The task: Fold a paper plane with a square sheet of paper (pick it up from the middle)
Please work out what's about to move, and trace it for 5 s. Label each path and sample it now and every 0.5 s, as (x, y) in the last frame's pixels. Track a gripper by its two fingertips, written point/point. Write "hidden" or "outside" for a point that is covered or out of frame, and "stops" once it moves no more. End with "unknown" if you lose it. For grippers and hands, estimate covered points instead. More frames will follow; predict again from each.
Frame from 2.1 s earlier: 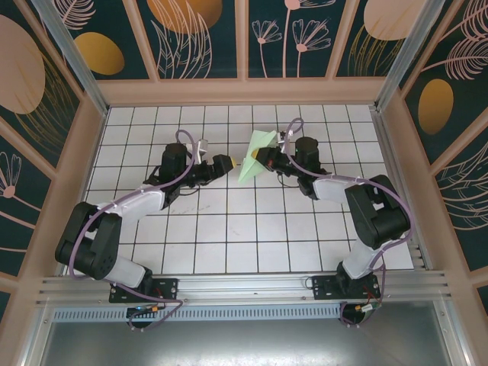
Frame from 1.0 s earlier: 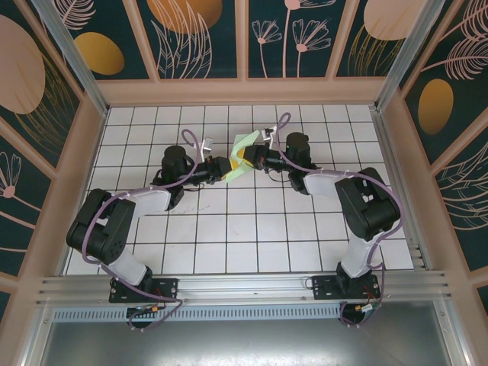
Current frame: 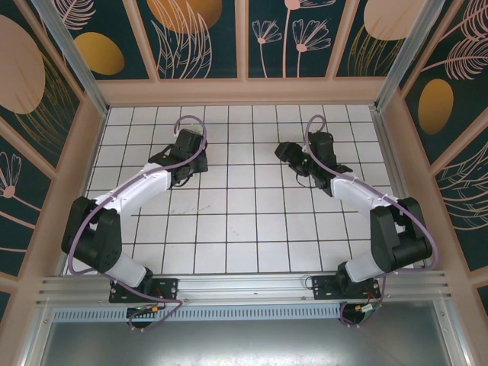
light green folded paper: hidden hidden (213, 165) (213, 165) (217, 169) (224, 177) (230, 183) stops
robot's left gripper: (196, 161)/(197, 160) (201, 174)/(210, 175) (185, 169)/(207, 161) (175, 183)/(194, 169) (176, 182)/(195, 169) (184, 178)/(201, 165) (192, 185)/(207, 172) (204, 192)/(217, 180) (211, 196)/(220, 185) (217, 195)/(224, 187) (222, 194)/(226, 189)
robot's right gripper: (277, 150)/(288, 158) (277, 154)/(287, 162) (239, 168)/(246, 171) (208, 170)/(212, 172) (215, 179)/(220, 179) (235, 193)/(241, 190) (234, 184)/(243, 186) (234, 183)/(242, 185) (238, 187)/(245, 189) stops

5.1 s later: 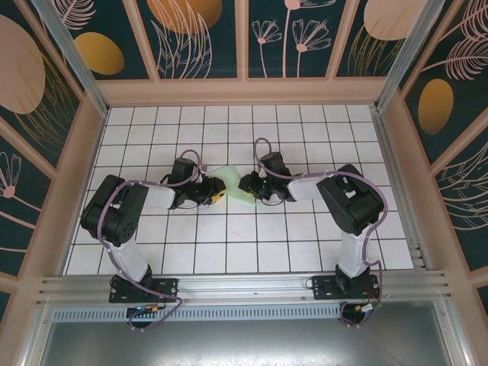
robot's left gripper: (223, 194)/(227, 189) (225, 193)/(228, 189) (227, 190)/(227, 189) (227, 188)/(227, 187) (227, 184)/(228, 184) (228, 185)/(228, 185) (228, 186)/(228, 185) (227, 187)/(228, 185) (210, 171)/(215, 164) (208, 185)/(213, 176) (218, 188)/(224, 179)
robot's right gripper: (240, 186)/(245, 190) (239, 186)/(245, 190) (238, 177)/(248, 179) (234, 195)/(244, 188) (238, 199)/(245, 191) (238, 194)/(243, 187) (239, 192)/(242, 189) (239, 189)/(239, 189) (239, 190)/(239, 190) (236, 189)/(237, 189) (234, 188)/(235, 188)

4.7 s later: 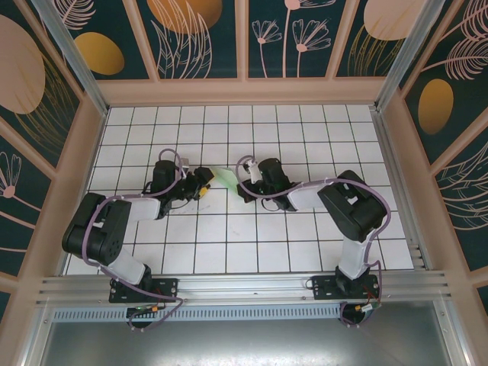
robot's left gripper: (210, 185)/(215, 176) (221, 187)/(226, 180) (224, 189)/(229, 183) (227, 189)/(231, 183) (228, 189)/(232, 184) (229, 190)/(232, 185) stops
robot's right gripper: (237, 188)/(237, 187) (234, 190)/(235, 190) (234, 195)/(234, 195) (234, 196)/(234, 196) (234, 196)/(234, 196) (234, 195)/(234, 195) (233, 195)/(235, 195) (236, 198)/(240, 198) stops

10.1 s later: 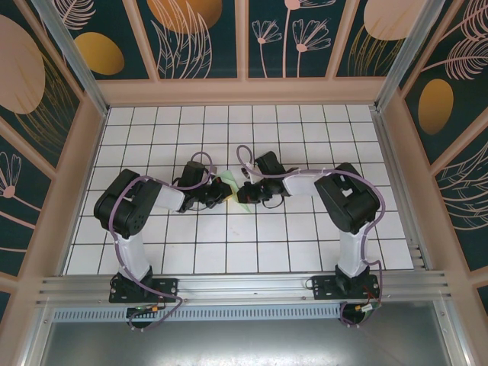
robot's right gripper: (237, 200)/(238, 200) (238, 201)/(238, 201) (240, 204)/(241, 203) (239, 202)/(240, 202) (240, 205)/(241, 205) (241, 207)/(242, 206) (247, 214)/(248, 214) (247, 204)/(247, 204) (240, 201)/(240, 201) (247, 210)/(247, 210) (242, 198)/(243, 198)

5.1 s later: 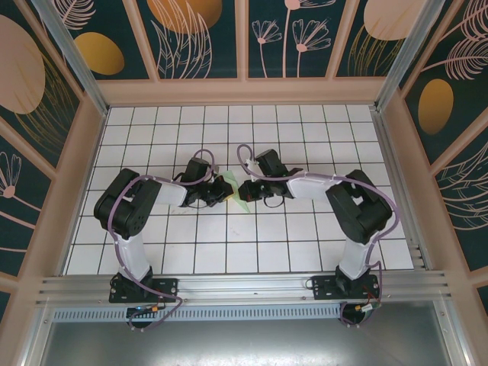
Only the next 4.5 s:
robot's left gripper: (233, 193)/(233, 193) (233, 193)/(235, 191) (231, 185)/(233, 184) (227, 184)/(227, 184) (221, 180)/(221, 180) (206, 168)/(207, 167) (228, 181)/(228, 181) stops
robot's right gripper: (239, 195)/(240, 195) (241, 201)/(241, 201) (241, 201)/(242, 201) (241, 201)/(242, 201) (242, 201)/(242, 201) (241, 201)/(242, 201) (241, 201)/(242, 201) (239, 197)/(239, 197) (232, 188)/(232, 188) (233, 197)/(234, 197)

